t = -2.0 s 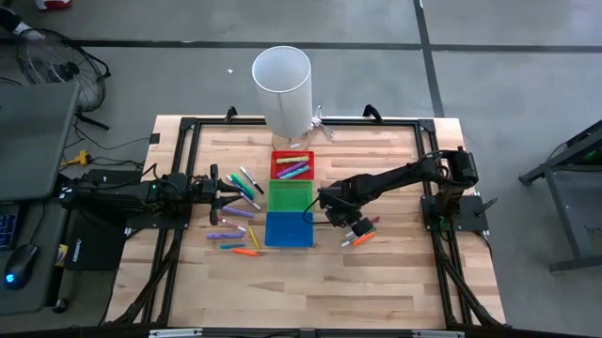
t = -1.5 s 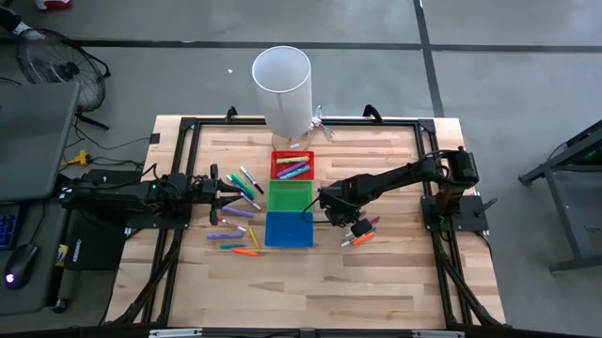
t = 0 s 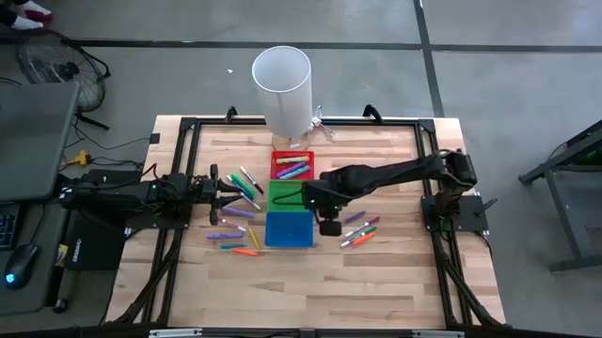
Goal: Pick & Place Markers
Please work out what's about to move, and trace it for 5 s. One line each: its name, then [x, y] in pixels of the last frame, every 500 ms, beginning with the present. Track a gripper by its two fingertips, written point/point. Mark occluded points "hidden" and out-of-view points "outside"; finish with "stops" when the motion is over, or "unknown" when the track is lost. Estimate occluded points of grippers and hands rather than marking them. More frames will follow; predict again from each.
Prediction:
robot's right gripper: [321, 213]/[321, 211] [297, 228]/[297, 227] [290, 233]/[290, 230] [290, 229]/[290, 222] [307, 221]/[307, 214] [313, 224]/[312, 216] [315, 228]/[314, 221] [330, 229]/[328, 222] [355, 226]/[353, 220] stops

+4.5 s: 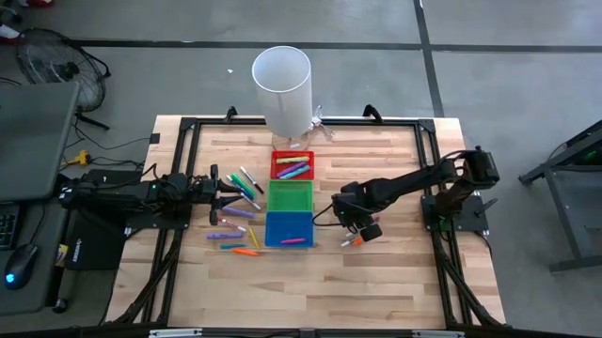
robot's right gripper: [354, 221]/[351, 215] [353, 224]/[350, 218] [350, 221]/[350, 220] [343, 216]/[343, 215] [327, 208]/[327, 206] [300, 217]/[301, 216] [290, 230]/[290, 229] [293, 232]/[293, 227] [293, 227]/[294, 221] [308, 221]/[307, 214] [346, 221]/[345, 214]

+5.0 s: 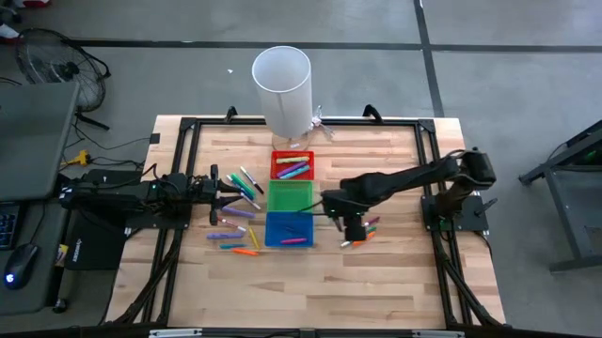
robot's right gripper: [346, 221]/[345, 214] [360, 228]/[358, 221] [362, 229]/[359, 223] [358, 229]/[355, 224] [356, 225]/[356, 225] [353, 221]/[353, 221] [347, 211]/[347, 211] [318, 200]/[318, 199] [296, 197]/[296, 196] [289, 201]/[289, 200] [288, 201]/[288, 198]

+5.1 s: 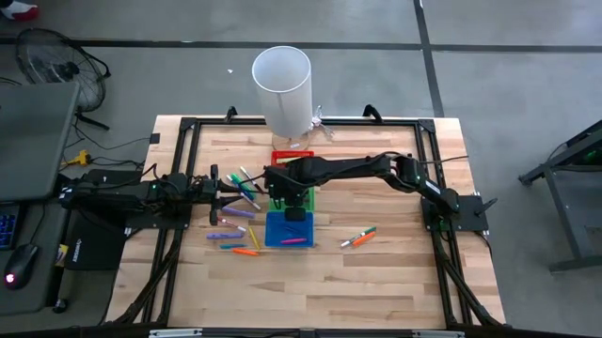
white marker with green cap: [358, 237] [358, 237] [358, 237] hidden hidden hidden hidden hidden hidden [357, 219] [325, 201]
orange marker: [363, 238] [363, 238] [363, 238] [363, 238] hidden hidden hidden [370, 249] stops
robot's right gripper: [289, 201]/[289, 197] [296, 197]/[296, 190] [321, 210]/[320, 204] [352, 235]/[348, 229] [347, 242]/[343, 235] [347, 246]/[344, 240] [349, 249]/[346, 244] [348, 247]/[348, 247] [348, 242]/[348, 241] [344, 223]/[344, 223] [312, 199]/[312, 199]

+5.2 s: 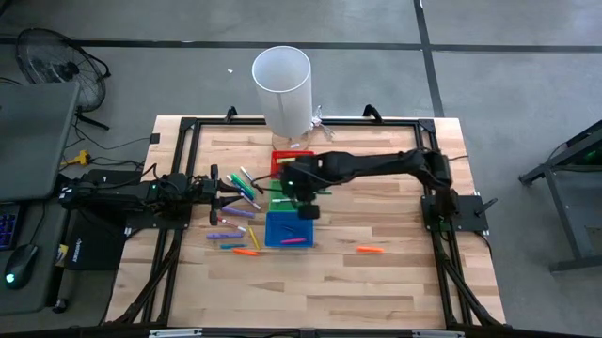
white marker with green cap: [311, 193] [291, 194] [293, 197] [293, 199] hidden hidden hidden hidden hidden [293, 203] [293, 203]
robot's right gripper: [298, 194]/[298, 194] [275, 197]/[275, 197] [278, 199]/[278, 199] [278, 202]/[278, 202] [278, 204]/[278, 199] [287, 201]/[287, 197] [300, 210]/[300, 205] [320, 225]/[321, 220] [359, 249]/[360, 242] [370, 257]/[372, 247] [369, 255]/[370, 245]

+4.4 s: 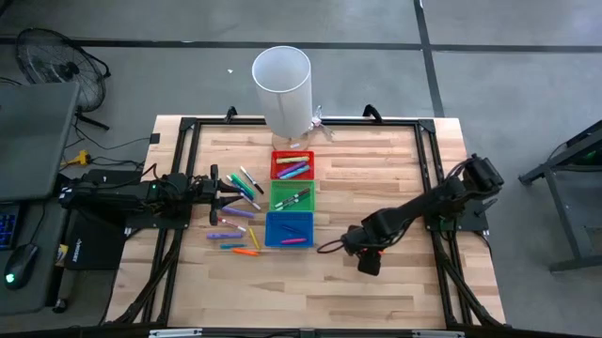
orange marker: [370, 249] hidden hidden hidden hidden hidden hidden hidden hidden hidden [285, 236]
robot's right gripper: [369, 257]/[370, 247] [370, 256]/[371, 246] [367, 251]/[367, 243] [365, 248]/[365, 243] [363, 247]/[363, 245] [349, 244]/[349, 243] [317, 223]/[317, 222] [289, 219]/[289, 218] [288, 224]/[288, 223] [289, 231]/[289, 227] [288, 230]/[288, 222]

